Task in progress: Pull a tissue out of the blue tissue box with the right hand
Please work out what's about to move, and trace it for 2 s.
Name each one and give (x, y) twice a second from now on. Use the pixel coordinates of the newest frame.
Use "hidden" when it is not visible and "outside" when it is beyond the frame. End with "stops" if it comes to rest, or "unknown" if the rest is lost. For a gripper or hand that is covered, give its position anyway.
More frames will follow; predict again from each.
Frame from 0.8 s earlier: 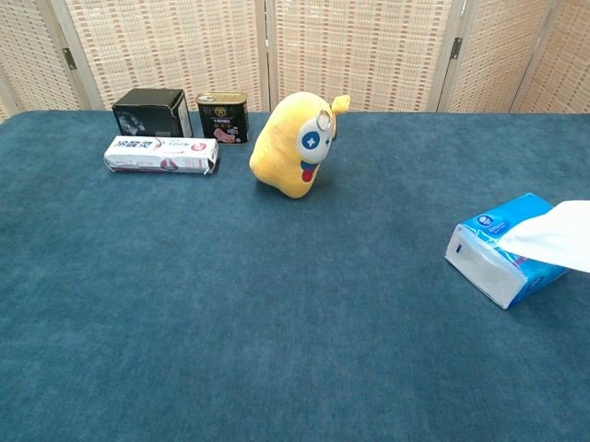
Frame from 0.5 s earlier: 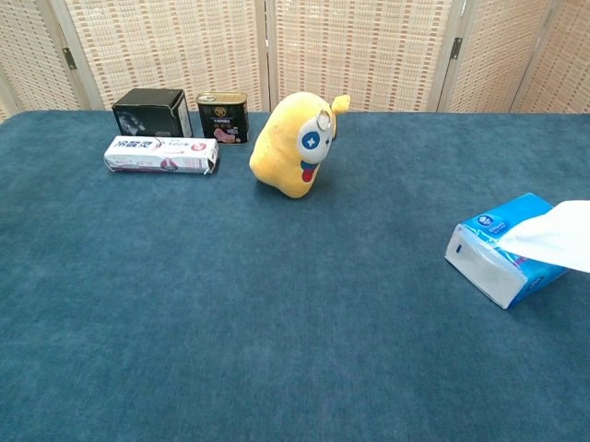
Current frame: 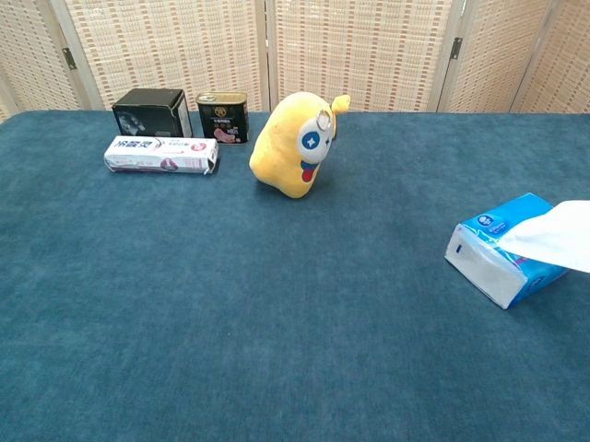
white tissue: (556, 236) (556, 236) (559, 226) (566, 254) (576, 322)

